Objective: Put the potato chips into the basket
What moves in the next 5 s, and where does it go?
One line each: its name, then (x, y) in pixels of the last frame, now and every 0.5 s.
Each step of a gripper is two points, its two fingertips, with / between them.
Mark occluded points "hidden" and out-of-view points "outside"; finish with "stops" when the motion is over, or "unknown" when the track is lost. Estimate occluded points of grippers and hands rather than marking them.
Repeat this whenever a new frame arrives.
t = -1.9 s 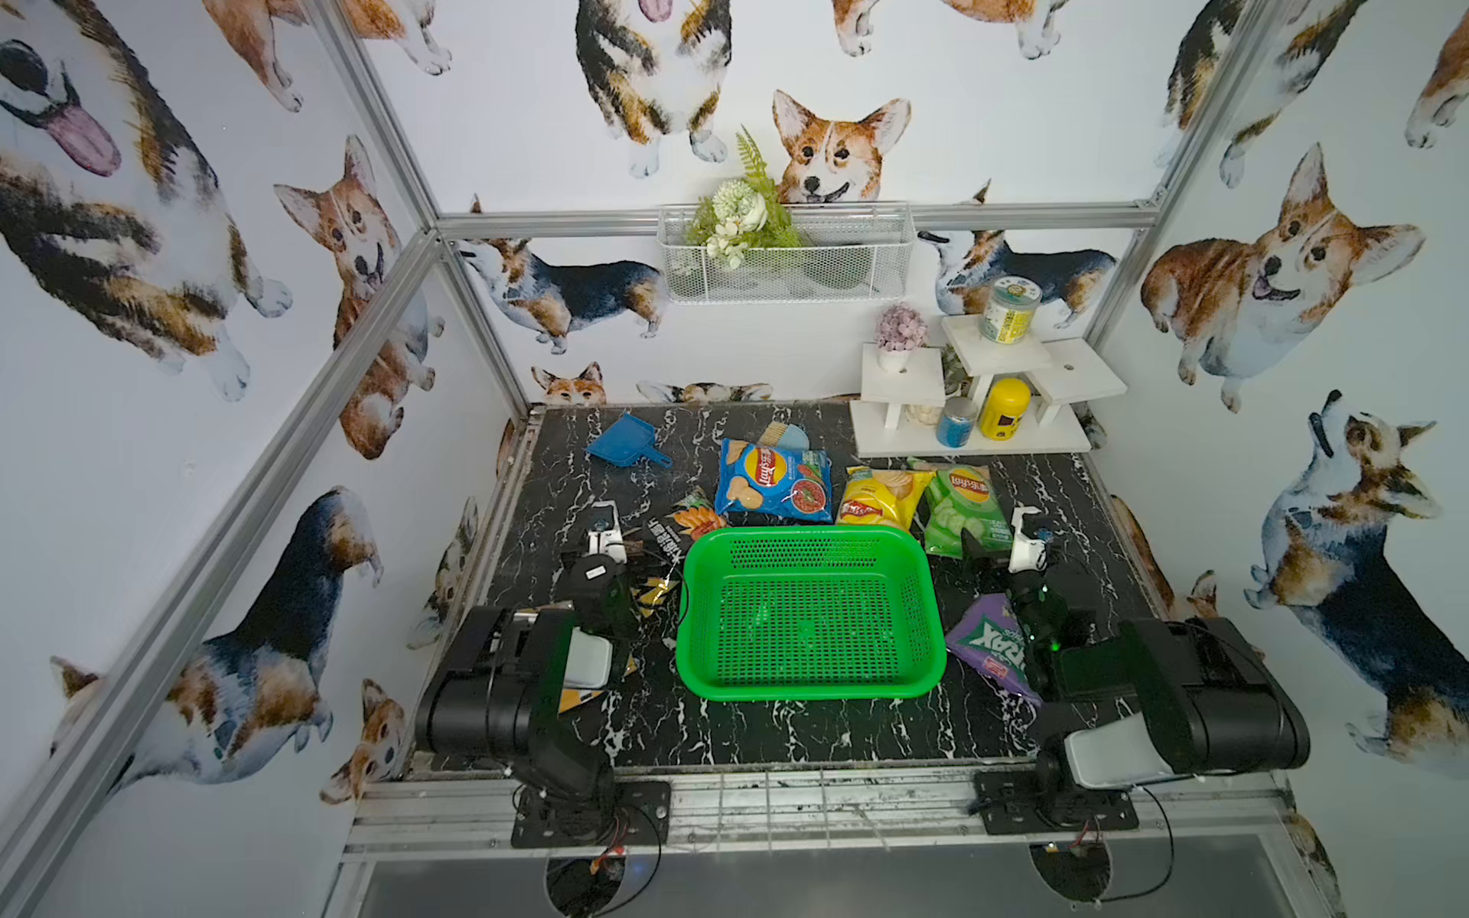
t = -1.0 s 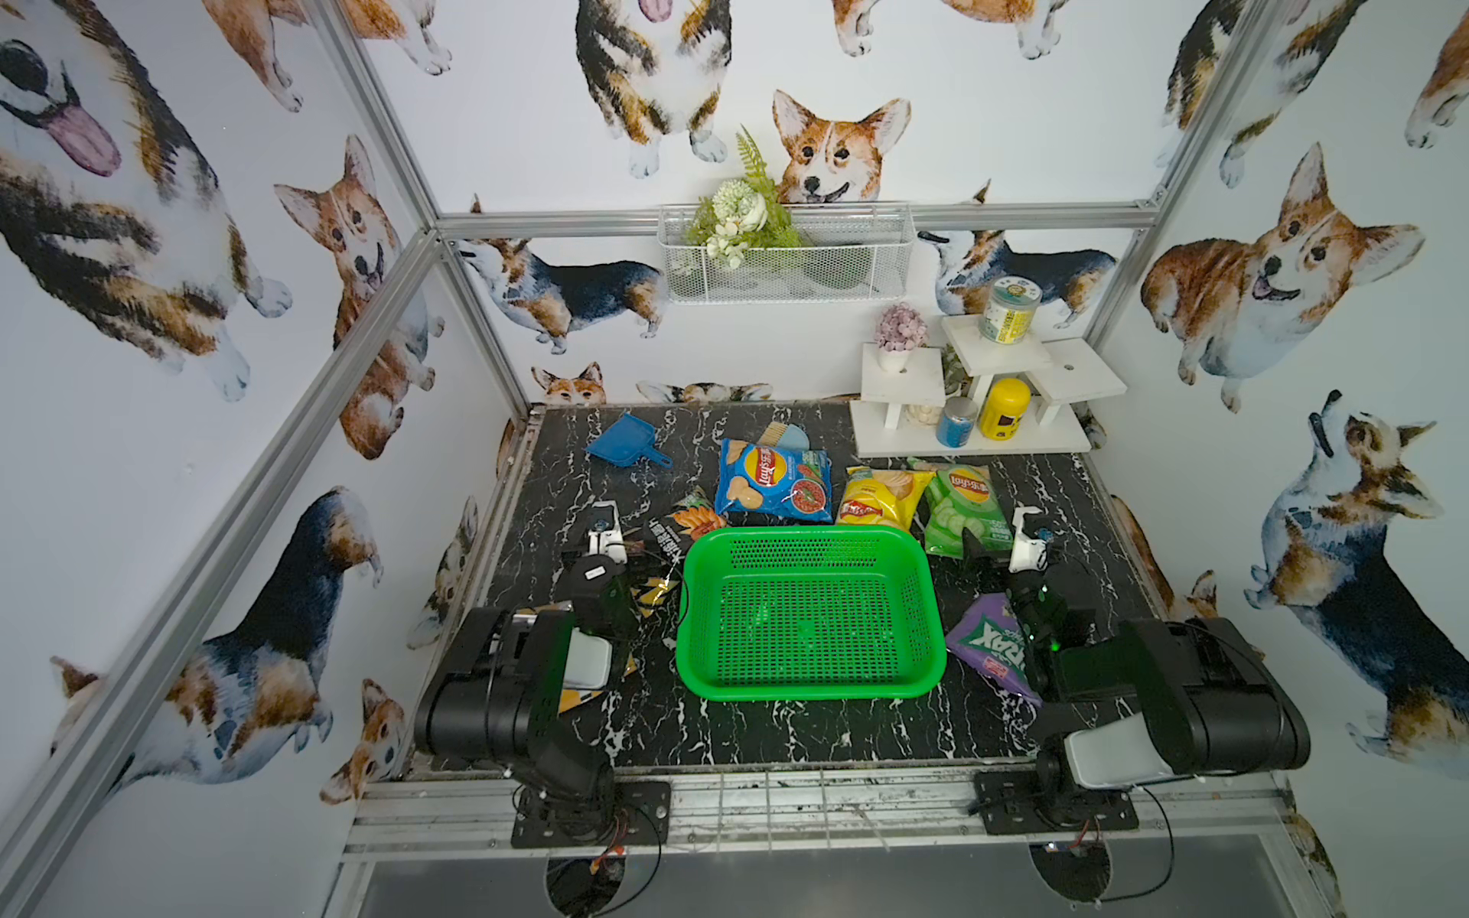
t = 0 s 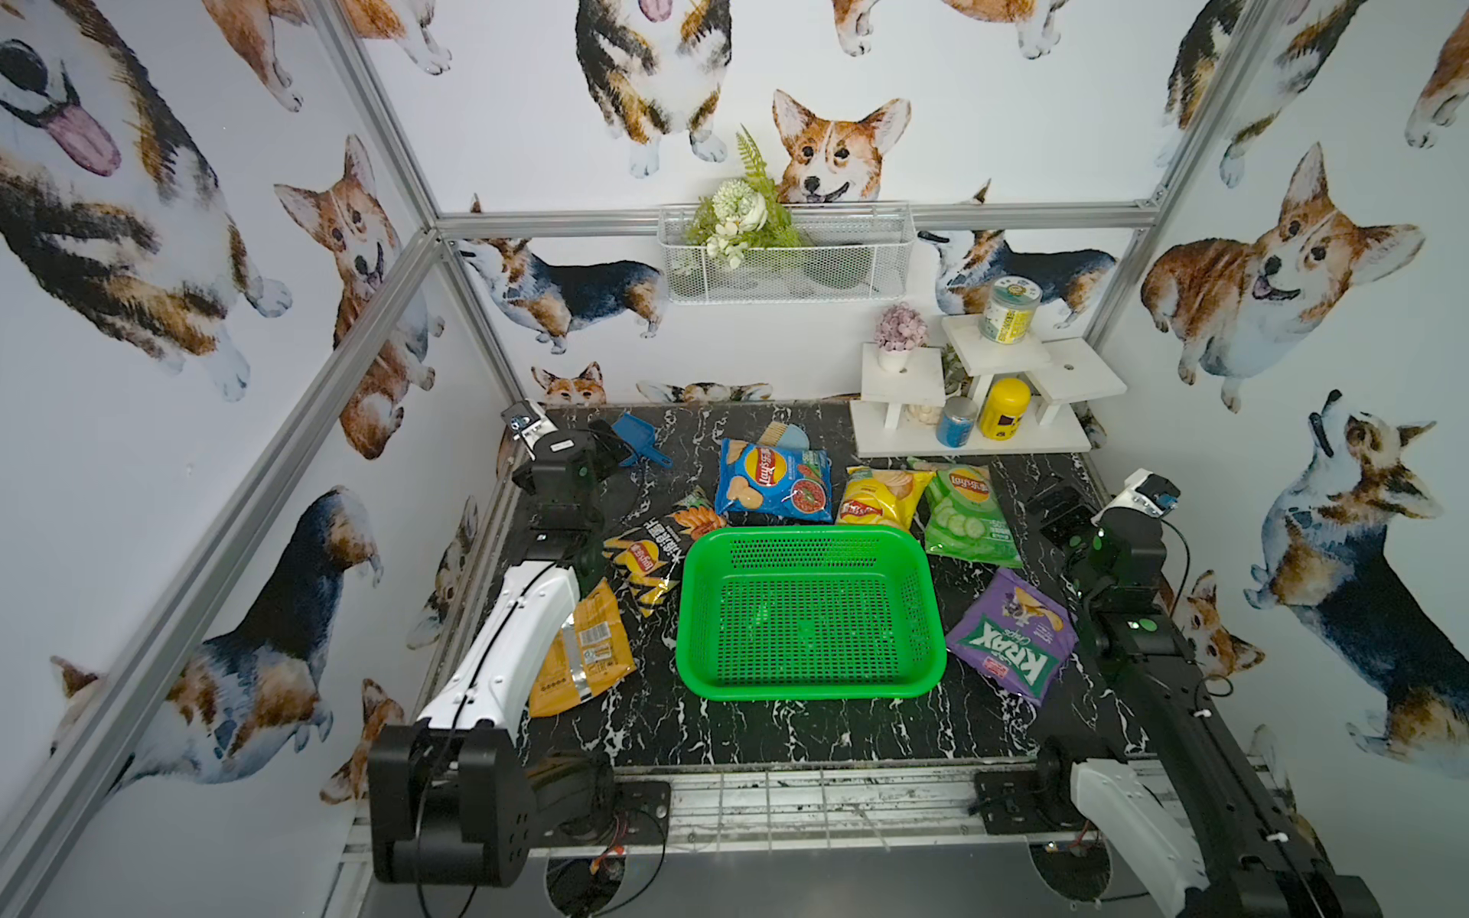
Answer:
green chip bag: (966, 512) (966, 512) (966, 512) (966, 512) (966, 512) (966, 512) (963, 506) (972, 504) (980, 536) (980, 553) (976, 548)
robot's left gripper: (545, 453)/(597, 418) (649, 453)/(695, 430) (711, 477)/(757, 465) (722, 468)/(770, 455) (723, 463)/(771, 451) (723, 463)/(770, 450) (721, 468)/(769, 455) (721, 465)/(769, 452) (730, 459)/(777, 446) stops
robot's right gripper: (1046, 474)/(1088, 511) (995, 489)/(1032, 518) (981, 522)/(1012, 545) (973, 516)/(999, 548) (965, 549)/(978, 584) (958, 542)/(966, 572) (961, 544)/(964, 558) (973, 527)/(973, 528) (986, 491)/(986, 492) (980, 491)/(980, 492) (965, 558)/(969, 579)

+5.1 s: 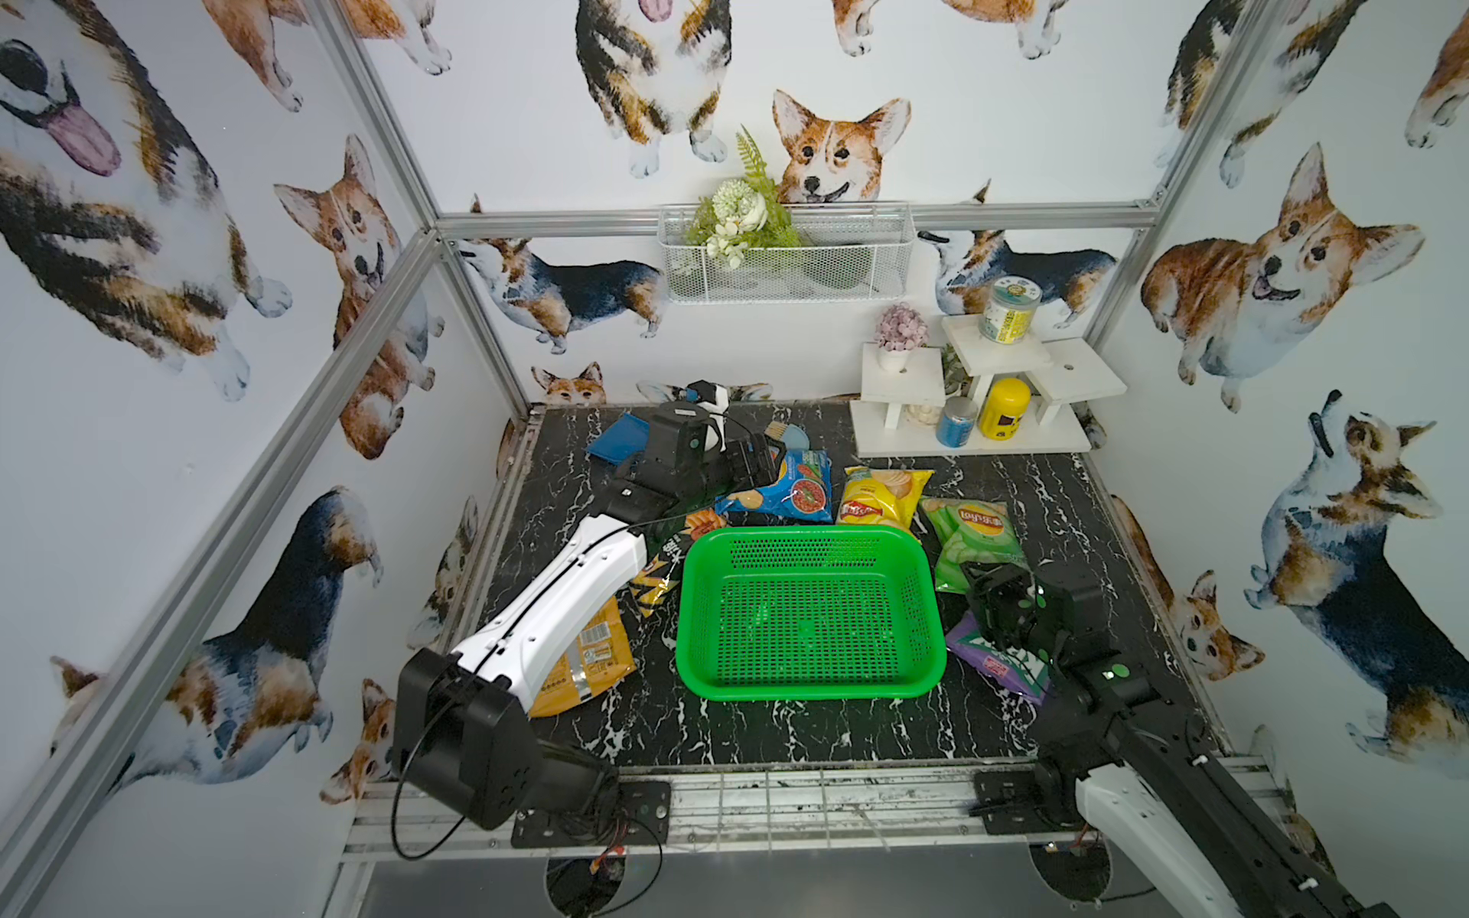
green chip bag: (976, 546) (976, 546) (976, 544) (981, 532) (968, 474) (907, 442) (857, 532) (872, 608) (882, 597) (899, 597) (904, 593)
robot's left gripper: (738, 458)/(783, 447) (735, 460)/(780, 449) (735, 463)/(780, 451) (736, 464)/(781, 451) (740, 454)/(785, 441) (742, 440)/(785, 429) (735, 458)/(772, 447) (797, 529)/(820, 526) (822, 577)/(839, 579) (851, 605)/(866, 609) (851, 599)/(870, 602)
robot's right gripper: (963, 565)/(967, 591) (957, 577)/(963, 617) (958, 571)/(963, 598) (973, 548)/(974, 549) (986, 455)/(987, 456) (913, 416)/(914, 417) (865, 523)/(866, 523) (879, 605)/(880, 605) (911, 599)/(912, 598) (902, 558)/(932, 560) (940, 507)/(974, 514)

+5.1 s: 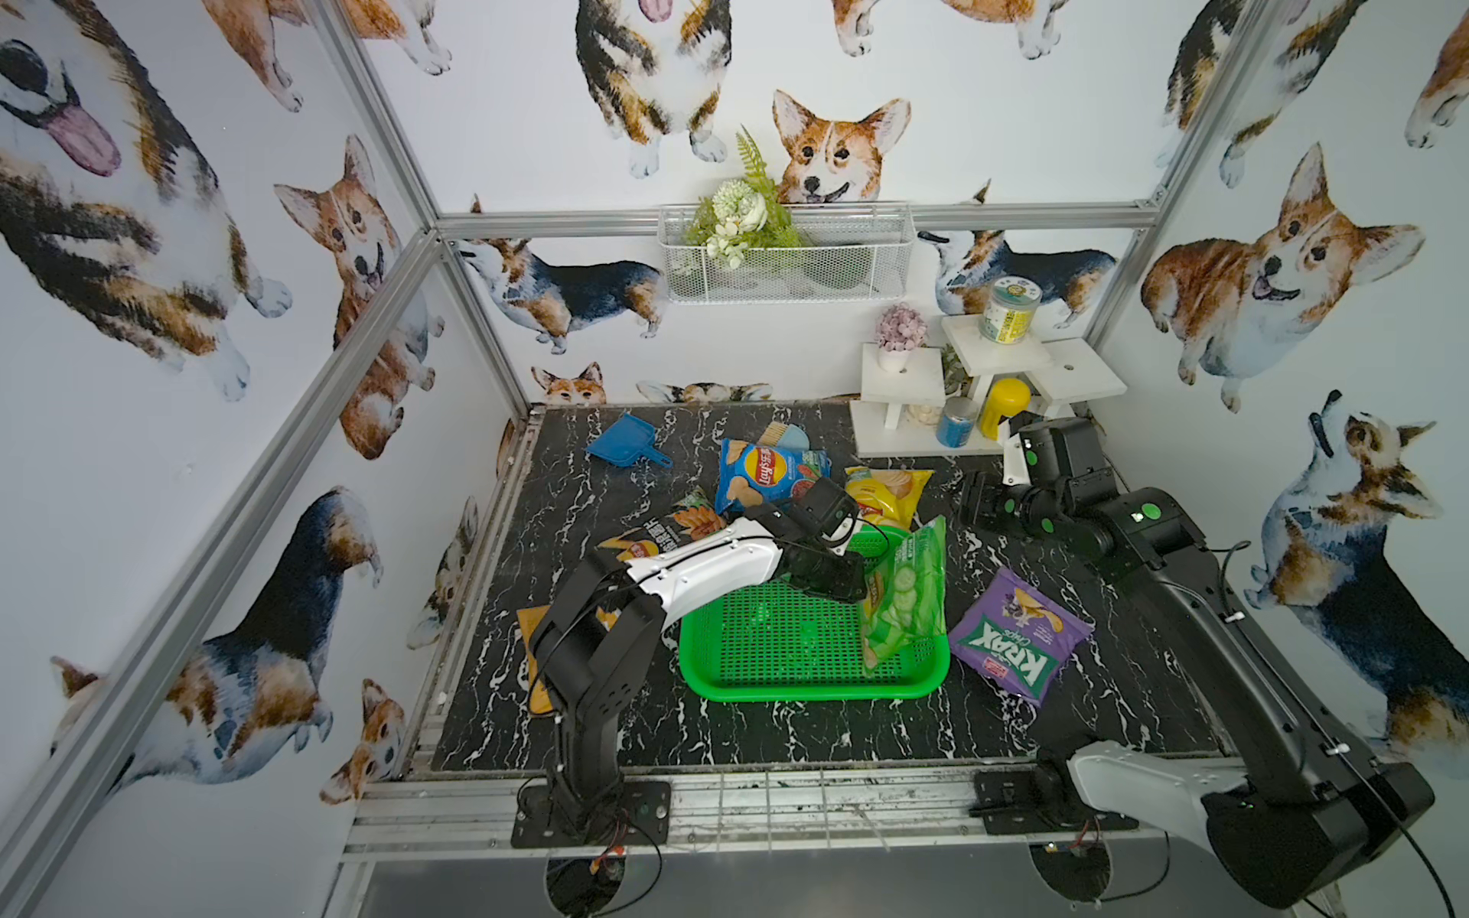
yellow chip bag: (881, 503) (881, 503) (881, 503) (881, 503) (879, 500) (916, 475) (939, 445) (921, 408) (846, 456) (833, 471) (834, 474)
robot's left gripper: (843, 590)/(865, 594) (802, 514)/(835, 513) (754, 432)/(793, 423) (737, 452)/(776, 439) (736, 454)/(774, 440) (758, 438)/(796, 427) (778, 419)/(816, 411) (786, 378)/(829, 387) (758, 393)/(810, 422) (751, 434)/(808, 475) (756, 433)/(811, 476)
robot's right gripper: (948, 496)/(984, 506) (944, 467)/(972, 485) (915, 461)/(940, 479) (911, 458)/(926, 470) (916, 465)/(917, 465) (929, 407)/(930, 408) (941, 368)/(942, 368) (900, 325)/(901, 326) (815, 376)/(815, 376) (789, 405)/(790, 405) (793, 417)/(793, 418)

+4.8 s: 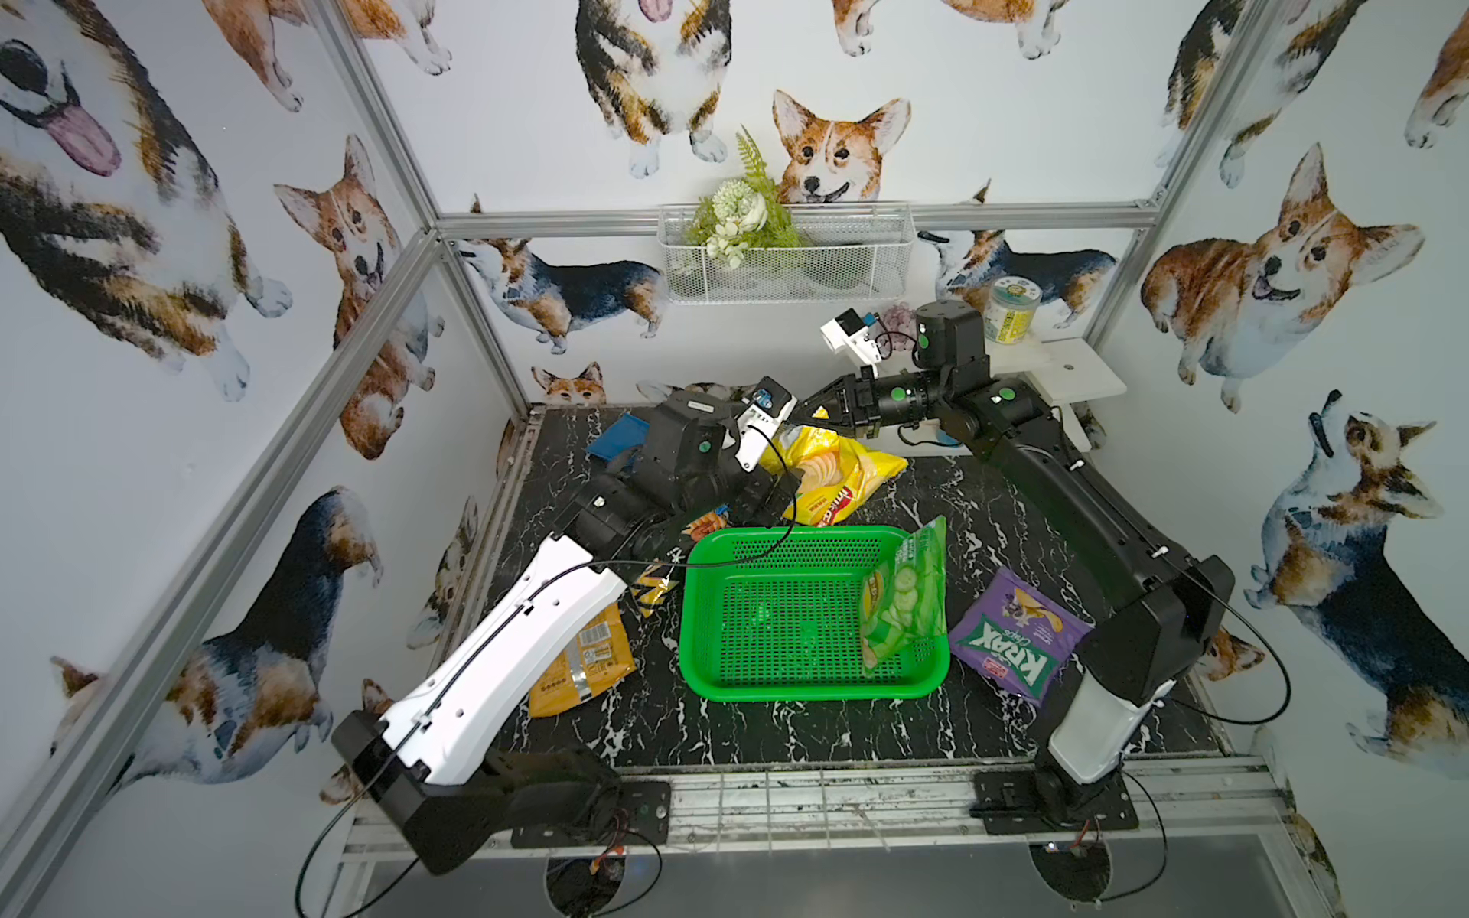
yellow chip bag: (833, 473) (835, 475) (829, 480) (813, 491) (824, 519) (825, 540) (837, 567) (845, 593) stops
robot's left gripper: (743, 429)/(800, 472) (765, 452)/(816, 492) (772, 470)/(800, 489) (780, 482)/(783, 484) (779, 504)/(781, 505) (824, 519)/(826, 519) (824, 544)/(826, 544) (850, 565)/(854, 564) (845, 566)/(889, 559) (859, 561)/(905, 557) (867, 559)/(913, 557)
robot's right gripper: (791, 416)/(791, 417) (793, 415)/(793, 415) (791, 415)/(791, 416) (787, 421)/(787, 421) (824, 387)/(833, 396) (922, 357)/(939, 372) (953, 389)/(974, 405) (965, 414)/(988, 430) (972, 427)/(997, 443) stops

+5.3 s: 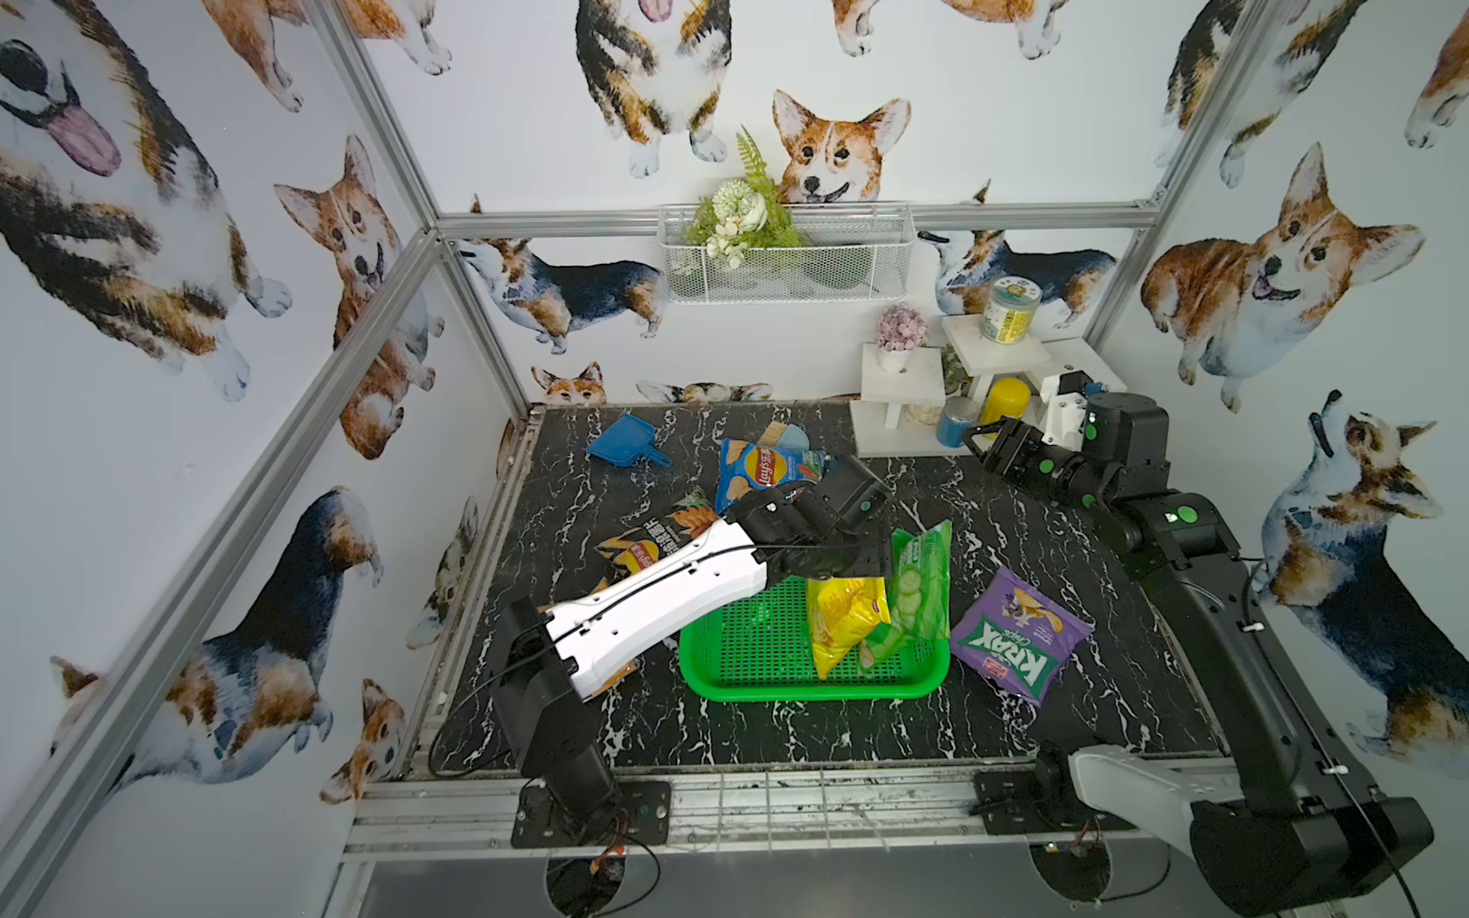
robot's left gripper: (838, 555)/(887, 551) (739, 461)/(783, 447) (684, 438)/(722, 423) (704, 444)/(747, 434) (711, 467)/(750, 459) (719, 479)/(751, 471) (732, 461)/(747, 457) (741, 446)/(756, 441) (709, 462)/(747, 453) (724, 466)/(748, 460) (743, 472)/(744, 472)
robot's right gripper: (964, 434)/(990, 450) (945, 416)/(965, 429) (923, 406)/(942, 417) (905, 405)/(923, 417) (885, 401)/(902, 412) (877, 408)/(895, 419) (882, 415)/(900, 425) (886, 425)/(904, 435) (885, 429)/(904, 438) (844, 440)/(863, 447) (841, 448)/(860, 455)

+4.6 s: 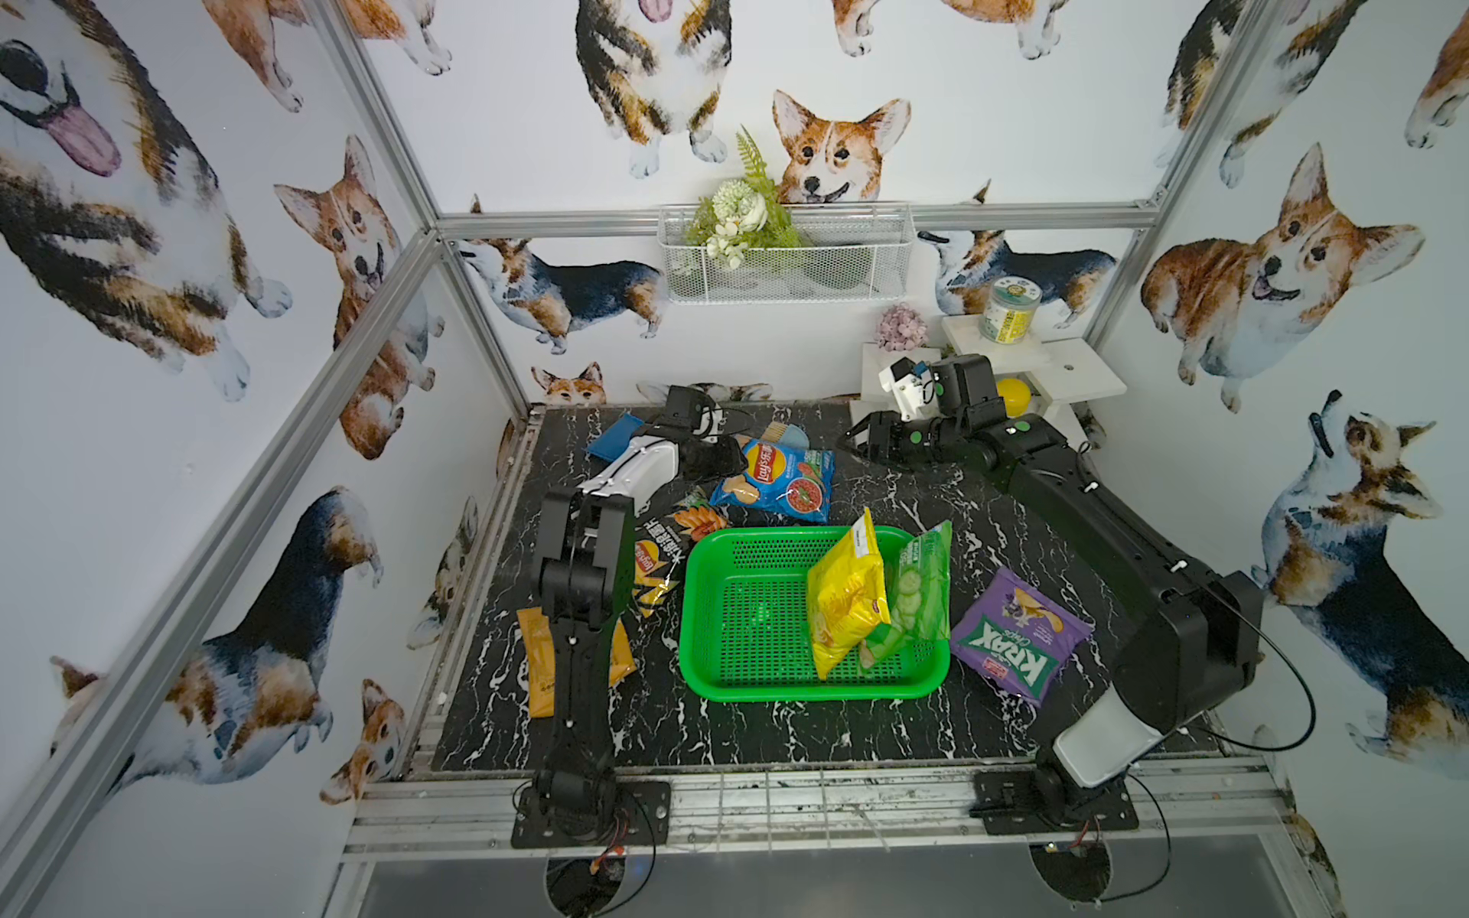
blue chip bag: (776, 480) (780, 477) (766, 431) (750, 439) (748, 530) (768, 588) (785, 602) (744, 606) stops
robot's left gripper: (727, 470)/(747, 464) (744, 468)/(745, 467) (753, 407)/(754, 406) (736, 410)/(738, 410) (739, 492)/(741, 492) (774, 549)/(776, 549) (817, 568)/(819, 568) (791, 544)/(832, 544) (673, 515)/(719, 502) (606, 541)/(641, 511) (601, 556)/(626, 526)
robot's right gripper: (840, 442)/(859, 449) (842, 450)/(862, 456) (848, 455)/(867, 460) (853, 455)/(871, 460) (837, 467)/(856, 469) (850, 473)/(870, 475) (867, 488)/(887, 489) (866, 491)/(887, 493) (855, 478)/(876, 480) (836, 459)/(856, 461) (824, 461)/(843, 464)

